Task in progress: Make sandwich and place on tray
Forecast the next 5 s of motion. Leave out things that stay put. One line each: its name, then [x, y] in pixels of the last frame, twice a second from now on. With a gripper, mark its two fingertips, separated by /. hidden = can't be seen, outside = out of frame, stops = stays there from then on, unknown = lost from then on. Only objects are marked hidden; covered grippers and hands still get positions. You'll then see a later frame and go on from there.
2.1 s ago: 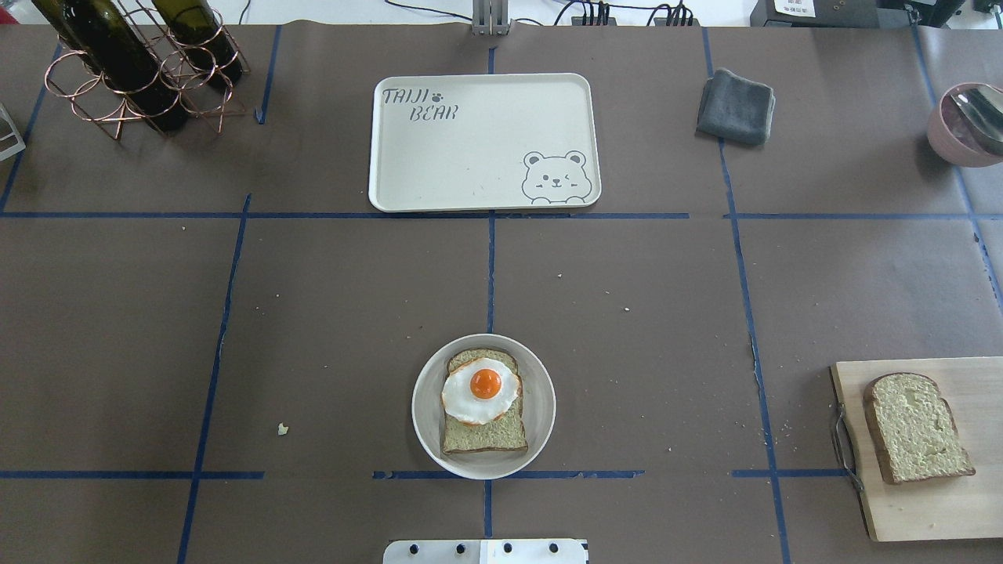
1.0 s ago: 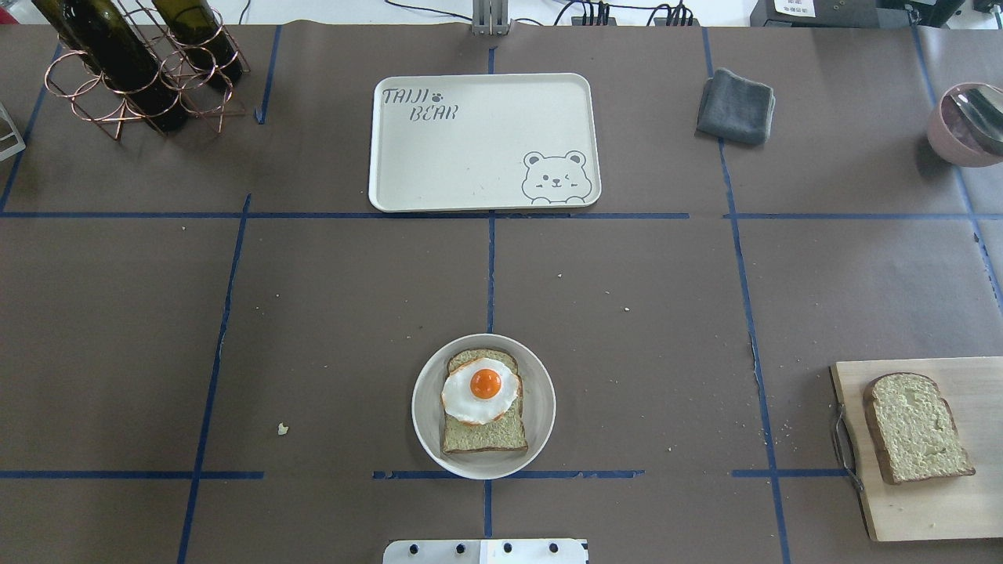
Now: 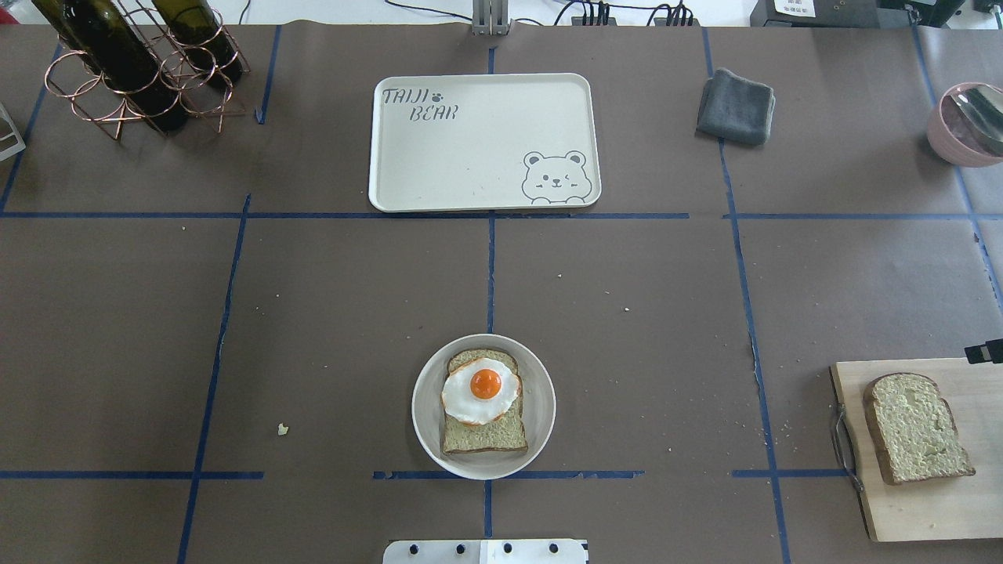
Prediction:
plain bread slice: [918, 429] [918, 429] [918, 429] [918, 429] [918, 429] [914, 430] [890, 420] [822, 400] [699, 387] [577, 374] [488, 371]
robot's right gripper: [965, 357]/outside [923, 388]/[964, 381] [922, 405]/[953, 399] [923, 409]/[950, 404] [928, 408]/[941, 406] [932, 407]/[935, 407] [922, 405]/[924, 405] [872, 372]/[874, 372] [767, 308]/[769, 308] [618, 303]/[620, 303] [511, 361]/[513, 361]

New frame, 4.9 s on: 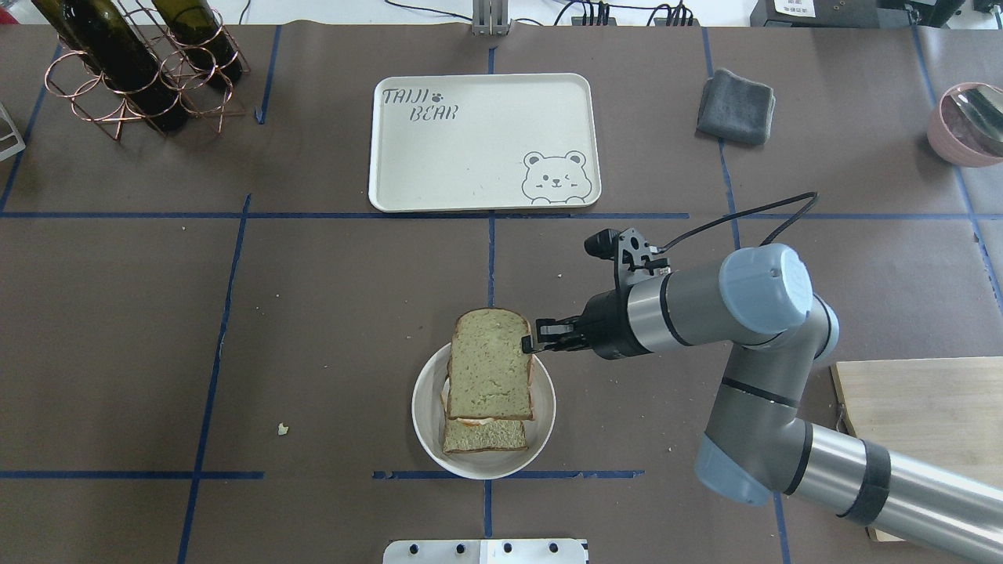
plain bread slice: [491, 365] [480, 385] [473, 398] stops
robot's left gripper: outside outside outside outside outside [11, 150]/[54, 175] [241, 238]/[289, 250] [354, 337]/[406, 344] [397, 377]/[423, 379] [408, 389]/[427, 389] [418, 391]/[424, 391]
robot's right gripper: [525, 345]/[527, 346] [506, 380]/[508, 380] [525, 348]/[551, 351] [602, 256]/[654, 265] [768, 214]/[822, 204] outside outside outside stops

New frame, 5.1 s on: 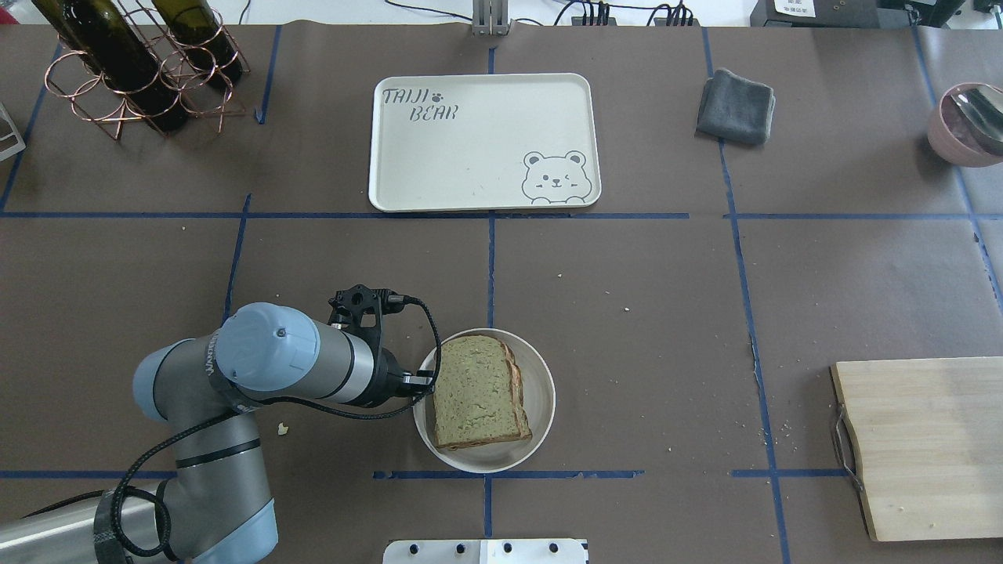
plain bread slice: [475, 392] [481, 370] [453, 277] [451, 191] [480, 133] [496, 122] stops
round white plate: [484, 401] [486, 378] [459, 285] [455, 199] [481, 142] [494, 129] stops
bread slice with egg topping: [484, 396] [487, 375] [461, 283] [456, 197] [484, 140] [497, 128] stops
fried egg: [480, 384] [483, 362] [456, 276] hidden hidden hidden hidden hidden hidden hidden hidden
robot's left gripper: [421, 391]/[423, 391] [424, 374]/[426, 374] [392, 286]/[395, 285] [391, 200]/[393, 200] [424, 138]/[426, 137] [434, 129]/[438, 128] [409, 108]/[445, 103] [336, 87]/[390, 88] [186, 92]/[242, 108] outside/[5, 148] outside

